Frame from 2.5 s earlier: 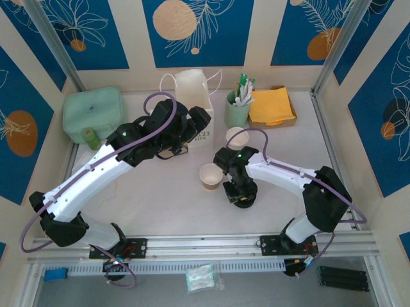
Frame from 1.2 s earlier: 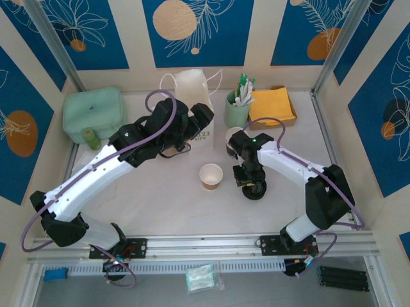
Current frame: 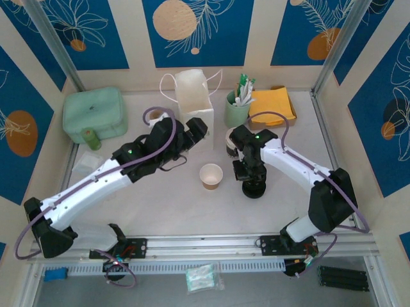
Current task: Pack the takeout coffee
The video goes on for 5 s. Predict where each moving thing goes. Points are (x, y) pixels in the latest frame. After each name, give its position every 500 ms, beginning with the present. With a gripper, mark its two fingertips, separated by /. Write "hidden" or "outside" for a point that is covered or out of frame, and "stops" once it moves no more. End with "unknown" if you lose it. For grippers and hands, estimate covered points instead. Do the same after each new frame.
black cup lid: (254, 176) (236, 154) (219, 130) (207, 118) (202, 115) (202, 115) (202, 115) (205, 117) (202, 129) (205, 147) (208, 164)
robot's left gripper: (184, 142)/(202, 126) (173, 135)/(185, 121) (186, 132)/(190, 116) (194, 119)/(190, 103) (200, 116)/(195, 101) (204, 117)/(200, 103) (205, 116)/(201, 104) (207, 117)/(203, 106) (201, 129)/(204, 119) (194, 142)/(208, 140) (198, 155)/(214, 158)
robot's right gripper: (245, 179)/(245, 179) (228, 152)/(228, 152) (213, 124)/(213, 124) (207, 112)/(207, 112) (202, 111)/(202, 111) (202, 111)/(202, 111) (202, 111)/(202, 111) (205, 112)/(205, 114) (220, 118)/(223, 123) (226, 156)/(234, 161) (228, 169)/(239, 172)

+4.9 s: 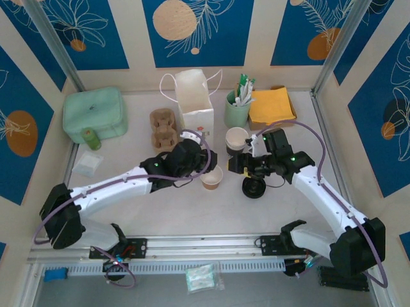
black cup lid: (207, 162) (210, 171) stops
robot's left gripper: (197, 153)/(213, 156) (200, 161)/(216, 165) (204, 164)/(220, 169) (204, 165)/(221, 171) (205, 167)/(222, 173) (203, 167)/(223, 175) (205, 165)/(228, 173) (185, 158)/(208, 158) (181, 167)/(203, 167) (183, 169)/(204, 169) (184, 169)/(205, 169)
robot's right gripper: (228, 168)/(238, 171) (231, 172)/(243, 175) (232, 173)/(244, 176) (233, 173)/(244, 176) (233, 173)/(245, 176) (233, 173)/(245, 176) (236, 170)/(248, 173) (232, 169)/(243, 172) (224, 176)/(234, 178) stops

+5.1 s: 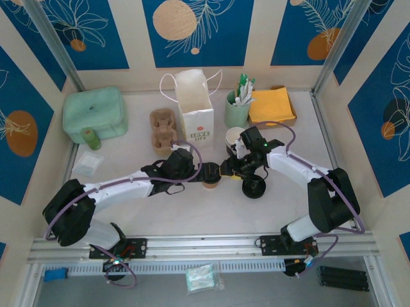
robot's left gripper: (184, 170)/(205, 170) (185, 171)/(206, 169) (189, 166)/(210, 164) (179, 171)/(199, 168) (180, 173)/(200, 170) (181, 174)/(200, 170) (181, 174)/(200, 170) (180, 174)/(199, 171) (173, 163)/(193, 158) (153, 160)/(172, 152) (153, 163)/(171, 154)
robot's right gripper: (222, 175)/(231, 177) (223, 174)/(232, 177) (224, 172)/(234, 174) (224, 172)/(234, 174) (224, 172)/(233, 174) (223, 172)/(232, 175) (223, 169)/(233, 172) (222, 166)/(234, 168) (208, 167)/(224, 164) (204, 171)/(222, 166) (202, 173)/(220, 167)

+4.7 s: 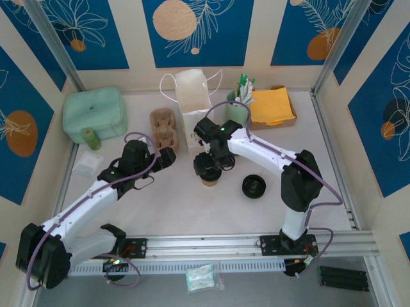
black cup lid: (210, 171) (210, 172) (209, 173) (212, 172) (232, 157) (272, 144) (275, 146) stops
brown paper cup: (210, 175) (209, 175) (209, 177) (211, 175) (229, 159) (268, 146) (273, 150) stops
robot's left gripper: (153, 162)/(171, 154) (154, 163)/(172, 154) (154, 163)/(172, 154) (157, 163)/(175, 154) (182, 153)/(200, 149) (201, 153)/(220, 151) (204, 155)/(223, 153) (205, 154)/(224, 152) (205, 154)/(224, 152) (204, 155)/(223, 153) (175, 145)/(195, 141)
robot's right gripper: (203, 172)/(221, 167) (202, 173)/(220, 167) (203, 175)/(218, 168) (204, 175)/(218, 169) (225, 154)/(241, 151) (266, 140)/(283, 143) (271, 143)/(286, 146) (267, 144)/(285, 148) (266, 144)/(286, 148) (267, 135)/(288, 140) (244, 128)/(263, 132)

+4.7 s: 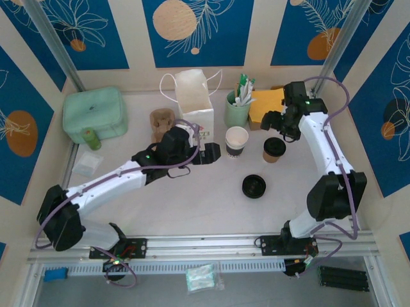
robot's left gripper: (199, 152)/(219, 150) (154, 146)/(174, 138) (149, 149)/(163, 140) (155, 150)/(165, 144) (154, 149)/(163, 143) (153, 148)/(162, 143) (152, 148)/(161, 143) (154, 148)/(159, 145) stops
robot's right gripper: (267, 128)/(287, 134) (219, 138)/(238, 139) (183, 160)/(200, 159) (185, 165)/(201, 166) (188, 162)/(203, 163) (190, 160)/(205, 162) (189, 160)/(204, 162) (189, 161)/(204, 163) (189, 162)/(203, 164) stops

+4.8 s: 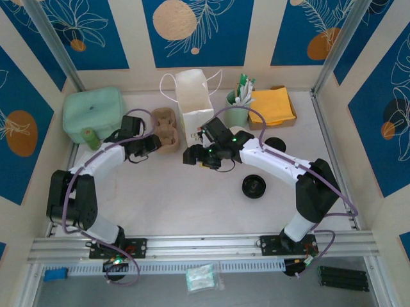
brown pulp cup carrier: (165, 129) (167, 129) (169, 129) (170, 131) (165, 134) (161, 138) (158, 139) (156, 141) (155, 141) (152, 141) (149, 140)
stack of pulp cup carriers: (166, 131) (168, 132) (170, 132) (171, 133) (166, 137) (161, 140) (159, 142) (157, 144) stops
white paper bag: (195, 111) (198, 111) (200, 111) (203, 111) (203, 111) (204, 111) (202, 110) stops
robot's left gripper: (151, 148)/(158, 144) (153, 146)/(157, 144) (153, 147)/(157, 145) (154, 145)/(155, 145) (152, 145)/(152, 145) (144, 152)/(144, 152) (144, 156)/(144, 156) (143, 157)/(143, 157) (142, 158)/(142, 158) (141, 159)/(141, 159) (137, 162)/(141, 157)
robot's right gripper: (186, 162)/(201, 165) (185, 162)/(200, 165) (185, 161)/(199, 164) (184, 161)/(199, 164) (184, 162)/(198, 165) (180, 162)/(195, 165) (169, 160)/(178, 165) (165, 159)/(172, 162) (161, 158)/(166, 160) (160, 158)/(164, 160) (161, 159)/(161, 159)

